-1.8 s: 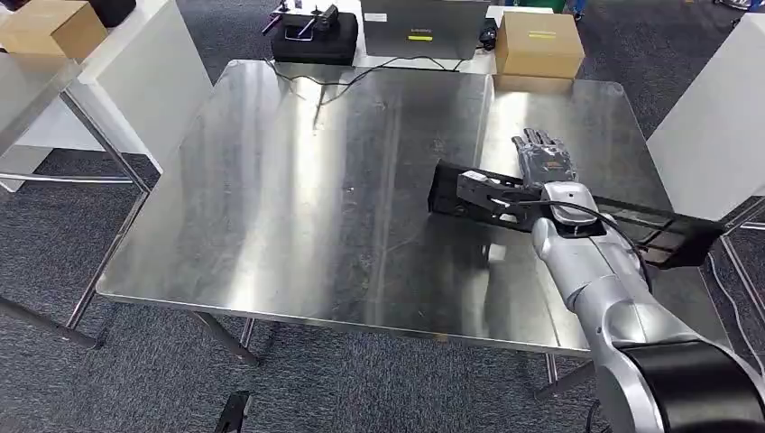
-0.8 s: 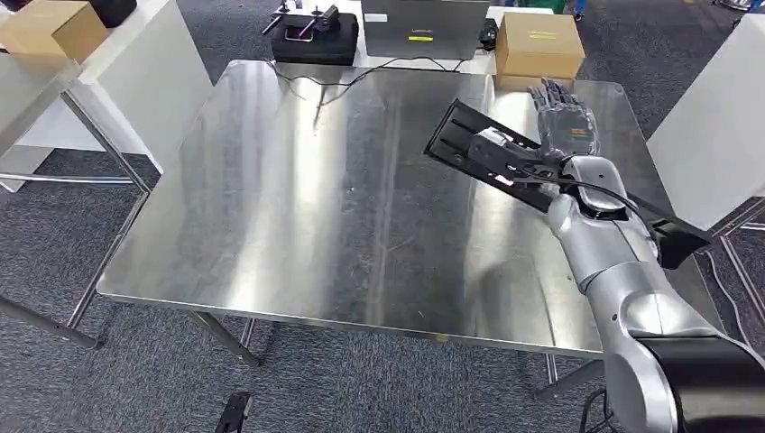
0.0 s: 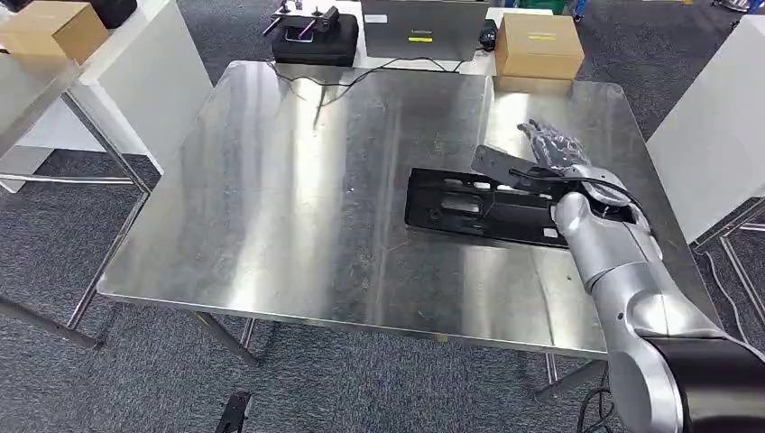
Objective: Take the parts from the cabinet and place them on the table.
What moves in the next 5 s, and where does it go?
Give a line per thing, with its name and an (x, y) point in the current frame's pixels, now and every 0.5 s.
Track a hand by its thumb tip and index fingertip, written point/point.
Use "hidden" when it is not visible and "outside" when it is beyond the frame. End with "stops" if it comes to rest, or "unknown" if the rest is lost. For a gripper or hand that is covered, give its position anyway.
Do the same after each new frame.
long black plastic panel: (521, 211) (521, 211) (521, 211) (519, 211) (514, 213) (515, 205) (517, 197) (519, 186) (524, 164) (530, 142) (533, 128)
right robot hand: (504, 169)/(520, 126) (502, 142)/(535, 102) (501, 126)/(543, 74) (500, 124)/(544, 67) (498, 132)/(539, 73) (493, 134)/(533, 76) (488, 136)/(527, 78) (483, 139)/(521, 81) (475, 147)/(513, 88) (467, 155)/(506, 94) (492, 267)/(535, 207)

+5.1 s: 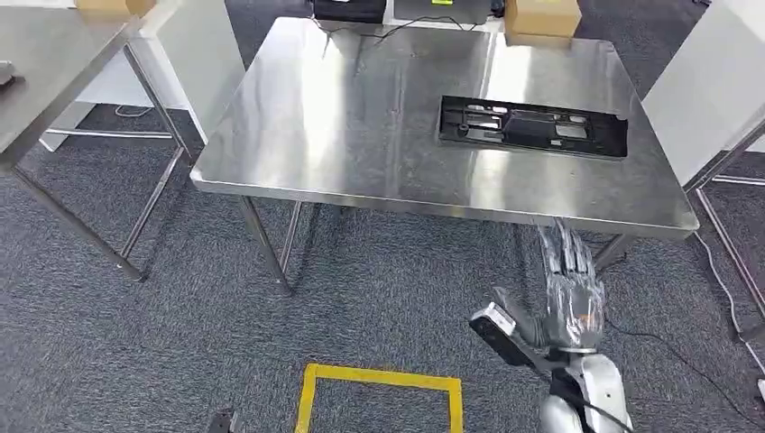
long black plastic panel: (533, 126) (532, 110) (519, 90) (508, 72) (503, 59) (498, 47) (535, 45) (572, 43) (634, 58) (702, 78) (716, 84)
right robot hand: (497, 289)/(541, 230) (571, 356)/(608, 340) outside outside outside outside outside outside outside outside outside

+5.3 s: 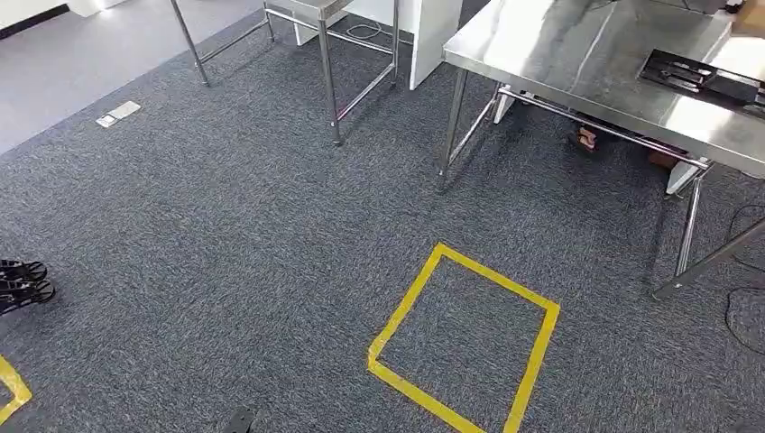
robot's left hand: outside outside (311, 431) outside outside (302, 431) (301, 431) outside stops

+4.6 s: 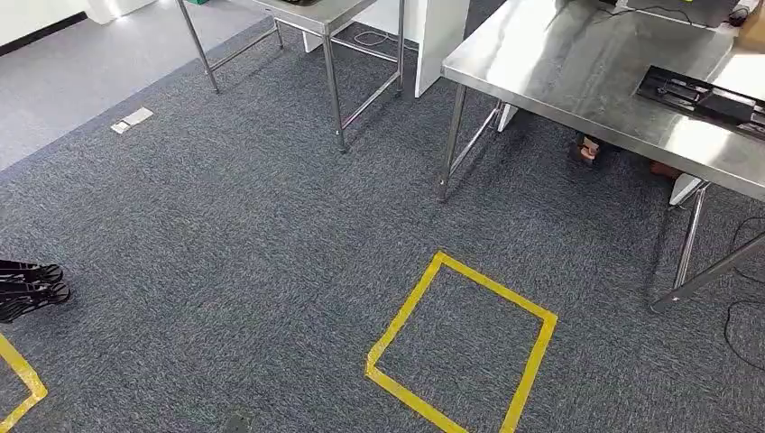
long black plastic panel: (722, 103) (723, 100) (723, 102) (723, 103) (726, 97) (729, 87) (730, 85) (730, 83) (748, 89) hidden hidden

